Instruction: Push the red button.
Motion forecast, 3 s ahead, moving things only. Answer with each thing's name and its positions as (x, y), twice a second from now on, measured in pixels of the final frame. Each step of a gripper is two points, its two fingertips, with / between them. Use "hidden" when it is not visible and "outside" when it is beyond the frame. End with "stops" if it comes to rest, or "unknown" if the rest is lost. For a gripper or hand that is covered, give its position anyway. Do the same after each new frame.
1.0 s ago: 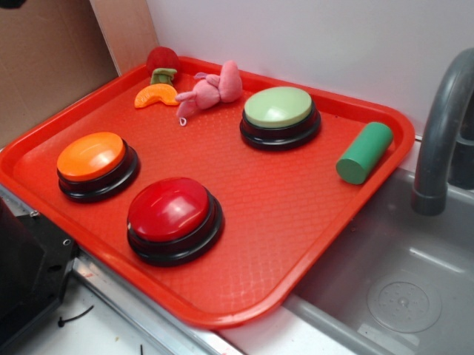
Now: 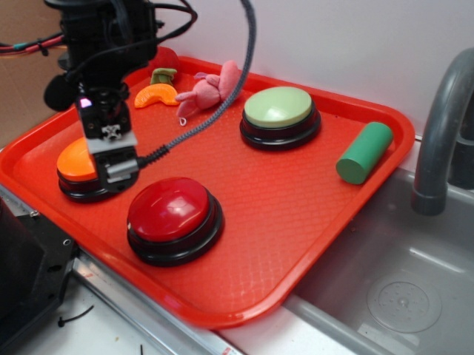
robot's right gripper: (98, 136)/(116, 181) (119, 157)/(137, 203) (180, 184)/(197, 234) (176, 190)/(192, 239) (148, 159)/(165, 205) (128, 132)/(148, 175) (106, 116)/(130, 158)

